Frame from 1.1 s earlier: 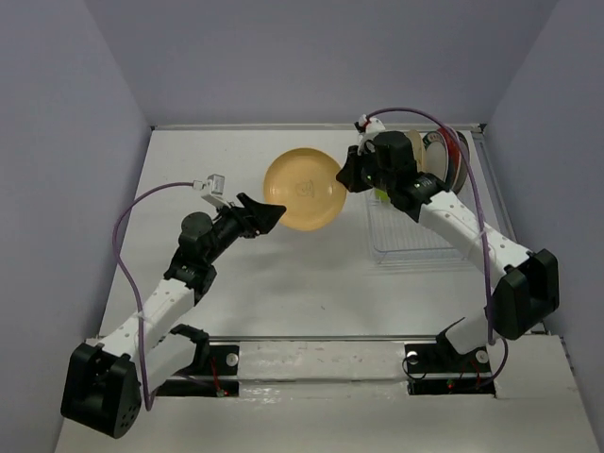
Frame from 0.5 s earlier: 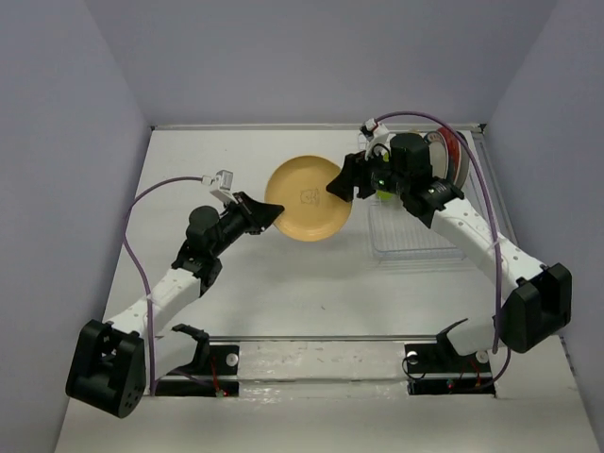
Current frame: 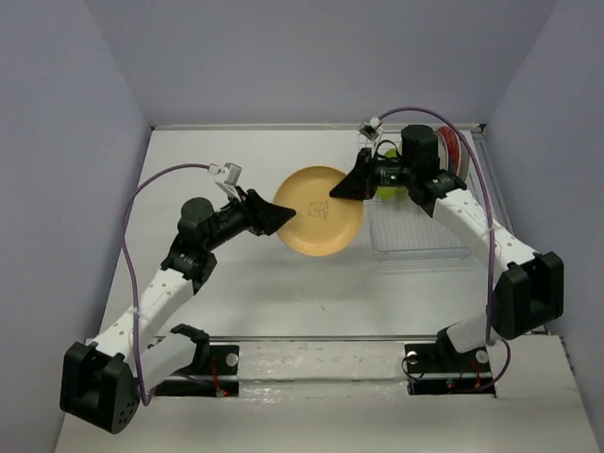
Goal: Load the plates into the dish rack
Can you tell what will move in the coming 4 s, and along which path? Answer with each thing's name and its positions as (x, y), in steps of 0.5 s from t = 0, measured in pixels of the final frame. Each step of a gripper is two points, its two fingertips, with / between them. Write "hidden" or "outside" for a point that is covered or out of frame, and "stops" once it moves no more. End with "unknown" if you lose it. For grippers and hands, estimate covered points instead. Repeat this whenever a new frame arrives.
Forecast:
yellow-orange plate: (318, 210) (346, 136) (381, 143) (384, 154) (379, 168) stops
robot's left gripper: (282, 205)/(294, 209) (235, 185)/(265, 193) (233, 190)/(263, 198) (234, 190)/(264, 199) (233, 191)/(264, 198) (232, 191)/(263, 198) (224, 191)/(257, 195) (223, 189)/(255, 193) (218, 185)/(250, 191)
robot's right gripper: (329, 192)/(330, 191) (369, 127)/(372, 127) (405, 125)/(409, 125) (399, 138)/(403, 137) (389, 157)/(392, 157) (369, 163)/(397, 157) (409, 123)/(449, 128) (416, 134)/(453, 138) (433, 132)/(467, 136)

